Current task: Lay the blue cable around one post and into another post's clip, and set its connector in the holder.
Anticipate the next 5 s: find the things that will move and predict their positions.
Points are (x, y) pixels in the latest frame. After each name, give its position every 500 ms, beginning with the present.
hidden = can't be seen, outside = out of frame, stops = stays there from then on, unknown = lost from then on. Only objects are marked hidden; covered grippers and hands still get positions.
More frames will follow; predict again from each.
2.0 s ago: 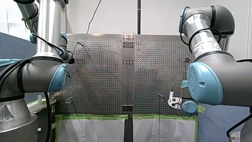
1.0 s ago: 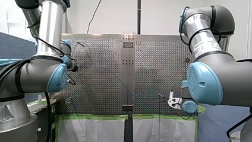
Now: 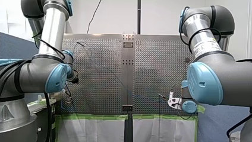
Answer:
robot's left gripper: (76, 81) (72, 71) (73, 71) (74, 75) (76, 81) (74, 85) (73, 88) (76, 87) (80, 81) (80, 79) (82, 71)

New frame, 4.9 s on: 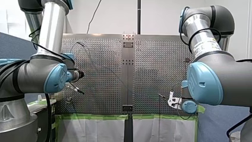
blue cable: (93, 62) (93, 62) (93, 62) (93, 62) (93, 62) (92, 59) (92, 58) (91, 57) (91, 58) stops
robot's left gripper: (82, 74) (84, 73) (82, 74) (79, 81) (72, 88) (67, 102) (68, 102) (68, 103) (74, 99) (77, 99) (71, 98)

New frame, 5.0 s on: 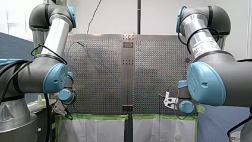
robot's left gripper: (71, 98) (66, 89) (63, 90) (62, 88) (67, 85) (64, 90) (65, 91) (65, 85) (63, 70) (60, 52) (57, 35)

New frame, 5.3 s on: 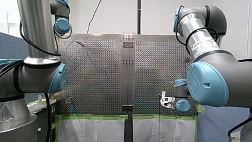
blue cable: (92, 64) (92, 64) (92, 64) (92, 64) (92, 64) (92, 64) (93, 75) (99, 108) (110, 138) (116, 138) (115, 135)
robot's left gripper: (60, 32) (61, 31) (68, 35) (70, 39) (69, 42) (68, 44) (66, 43) (65, 40) (66, 37) (74, 51) (83, 64)
robot's right gripper: (173, 101) (172, 101) (172, 101) (172, 101) (171, 101) (171, 101) (171, 101) (171, 101) (171, 101) (168, 97) (157, 83)

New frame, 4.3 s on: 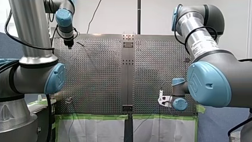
blue cable: (116, 139) (115, 136) (115, 133) (115, 131) (116, 129) (117, 127) (113, 125) (109, 122) (107, 121) (104, 118) (101, 117)
robot's left gripper: (70, 45) (79, 60) (88, 70) (100, 70) (104, 69) (110, 70) (115, 67) (116, 69) (116, 66) (113, 64) (111, 64)
robot's right gripper: (171, 100) (161, 90) (149, 73) (140, 60) (141, 59) (138, 57) (134, 53) (130, 52) (127, 51) (125, 48) (125, 48)

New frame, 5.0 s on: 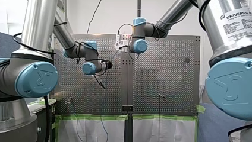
blue cable: (101, 117) (98, 112) (95, 107) (91, 98) (82, 88) (81, 84) (75, 85) (69, 86) (64, 89) (62, 95) (61, 97)
robot's left gripper: (111, 64) (108, 64) (98, 57) (85, 49) (81, 34) (80, 29) (76, 29) (72, 30) (70, 31) (70, 39) (71, 45)
robot's right gripper: (125, 48) (126, 49) (130, 50) (129, 47) (124, 39) (118, 34) (115, 31) (111, 31) (109, 32) (111, 35) (113, 40)

